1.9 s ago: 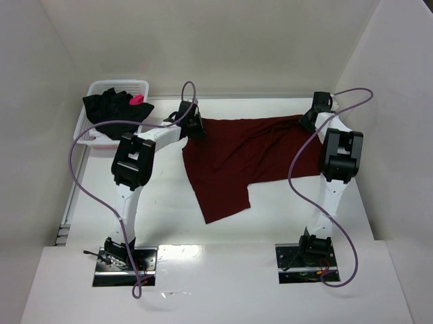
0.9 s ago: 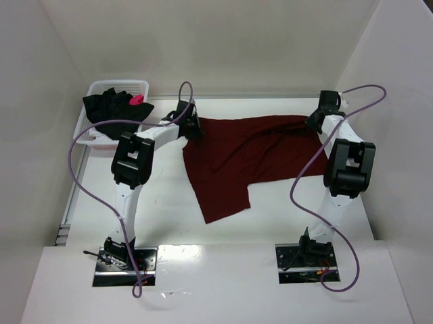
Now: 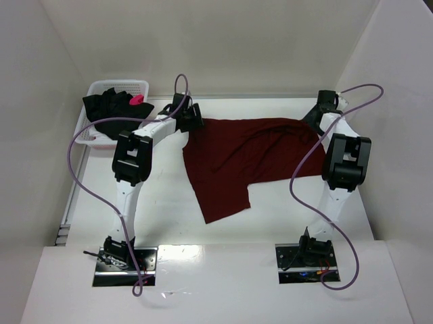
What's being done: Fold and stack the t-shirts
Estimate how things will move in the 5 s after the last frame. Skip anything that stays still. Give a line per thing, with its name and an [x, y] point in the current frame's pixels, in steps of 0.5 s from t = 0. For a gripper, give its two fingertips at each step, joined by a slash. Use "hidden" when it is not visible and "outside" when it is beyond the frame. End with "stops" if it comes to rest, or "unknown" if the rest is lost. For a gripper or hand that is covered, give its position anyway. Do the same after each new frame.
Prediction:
dark red t-shirt: [245, 157] [245, 157] [234, 154] [227, 152] [224, 151] [224, 151] [227, 156] stops
robot's left gripper: [193, 129]/[205, 126] [200, 128]/[200, 128] [191, 129]/[191, 129] [173, 128]/[177, 126] [182, 121]/[196, 118] [186, 119]/[202, 117] [184, 116]/[201, 114] stops
robot's right gripper: [308, 123]/[318, 131] [310, 132]/[312, 134] [309, 130]/[312, 132] [300, 137]/[302, 138] [285, 137]/[285, 137] [286, 150]/[286, 150] [290, 158]/[290, 158] [291, 173]/[291, 173] [290, 167]/[295, 170] [280, 145]/[281, 145] [267, 159]/[267, 159]

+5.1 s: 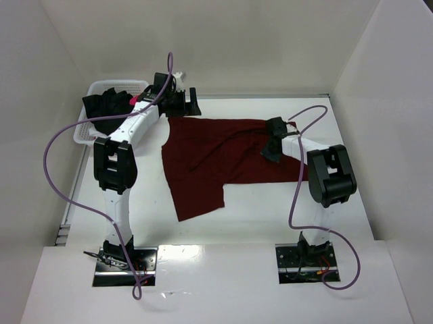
dark red t-shirt: [228, 158] [225, 163] [221, 168] [219, 171] stops
robot's left gripper: [183, 115]/[201, 114] [185, 115]/[202, 114] [185, 121]/[202, 120] [186, 124]/[203, 123] [190, 133]/[202, 133] [201, 149]/[207, 149] [200, 155]/[201, 155] [200, 156]/[200, 156] stops
robot's right gripper: [266, 158]/[266, 158] [262, 161]/[262, 161] [255, 180]/[255, 180] [265, 165]/[272, 170] [287, 153]/[297, 162] [287, 156]/[295, 163] [285, 159]/[294, 167] [282, 171]/[286, 174] [292, 169]/[292, 169] [303, 166]/[304, 167] [296, 160]/[310, 173]

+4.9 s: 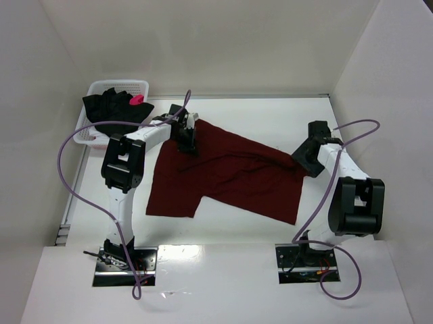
dark red t-shirt: [221, 172] [221, 172] [221, 172] [221, 172] [221, 171] [221, 171] [225, 170] [228, 169] [228, 169] [228, 169] [229, 163]
robot's left gripper: [197, 155]/[197, 155] [196, 154]/[197, 154] [196, 152]/[196, 152] [196, 154]/[196, 154] [196, 155]/[196, 155] [196, 155]/[196, 155] [196, 156]/[196, 156] [192, 154]/[201, 154] [197, 122]/[197, 121] [197, 134]/[197, 134] [197, 132]/[197, 132]
robot's right gripper: [296, 163]/[309, 175] [302, 160]/[309, 167] [301, 162]/[304, 164] [302, 147]/[313, 156] [301, 150]/[308, 155] [302, 154]/[302, 154] [307, 151]/[307, 151] [306, 139]/[314, 145] [308, 133]/[308, 133] [293, 154]/[293, 154] [290, 142]/[290, 142]

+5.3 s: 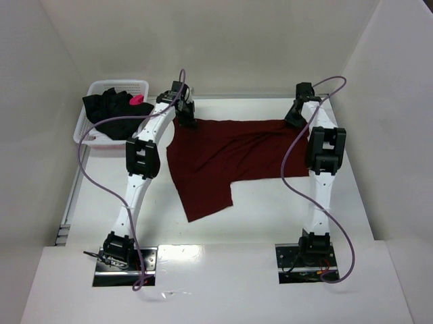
dark red t-shirt: [231, 158] [233, 155] [234, 154] [234, 154] [234, 154] [234, 154] [234, 154] [234, 154] [234, 154] [235, 152] [235, 142]
robot's left gripper: [195, 127]/[195, 127] [188, 116]/[190, 116] [191, 94]/[208, 97] [168, 157]/[187, 157] [174, 189]/[190, 185] [178, 191]/[193, 187] [183, 184]/[195, 178] [187, 182]/[191, 180] [188, 183]/[188, 183] [185, 183]/[185, 183] [180, 147]/[180, 147]
robot's right gripper: [288, 127]/[288, 127] [283, 118]/[294, 124] [298, 104]/[316, 116] [298, 143]/[315, 156] [301, 152]/[316, 166] [302, 154]/[316, 168] [306, 155]/[319, 169] [309, 160]/[321, 173] [314, 162]/[322, 171] [319, 162]/[319, 162] [318, 129]/[318, 129]

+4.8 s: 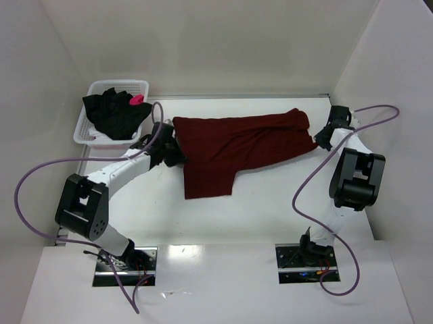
dark red t-shirt: [236, 146] [233, 136] [231, 136] [231, 136] [231, 136] [231, 136] [231, 136] [231, 136] [232, 135] [234, 134] [235, 133]
robot's left gripper: [186, 160]/[186, 160] [177, 139]/[177, 139] [183, 135]/[183, 135] [171, 134]/[184, 127] [168, 146]/[182, 138] [176, 163]/[189, 156] [180, 164]/[191, 158] [182, 163]/[190, 158] [186, 163]/[186, 163] [185, 134]/[185, 134] [177, 127]/[187, 120]
robot's right gripper: [320, 144]/[320, 144] [312, 116]/[312, 116] [301, 117]/[303, 119] [297, 106]/[307, 119] [236, 116]/[251, 121] [224, 141]/[238, 145] [221, 152]/[233, 156] [212, 159]/[221, 162] [216, 159]/[216, 159] [208, 123]/[208, 123] [204, 116]/[220, 120]

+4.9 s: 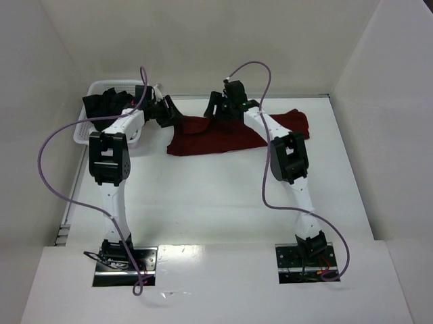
robot's left gripper: [178, 123]/[186, 118] [174, 119]/[185, 111] [191, 141]/[197, 138] [188, 142]/[191, 141] [185, 131]/[191, 127] [181, 118]/[192, 111] [173, 109]/[185, 101] [182, 127]/[194, 119] [187, 127]/[198, 120] [193, 112]/[201, 104] [181, 87]/[190, 77]
robot's right gripper: [204, 116]/[217, 119] [222, 102]/[238, 109] [249, 112]/[256, 116] [251, 120]/[259, 123] [251, 120]/[259, 123] [251, 123]/[260, 126] [263, 119]/[273, 123] [264, 119]/[275, 123] [265, 119]/[276, 123] stops

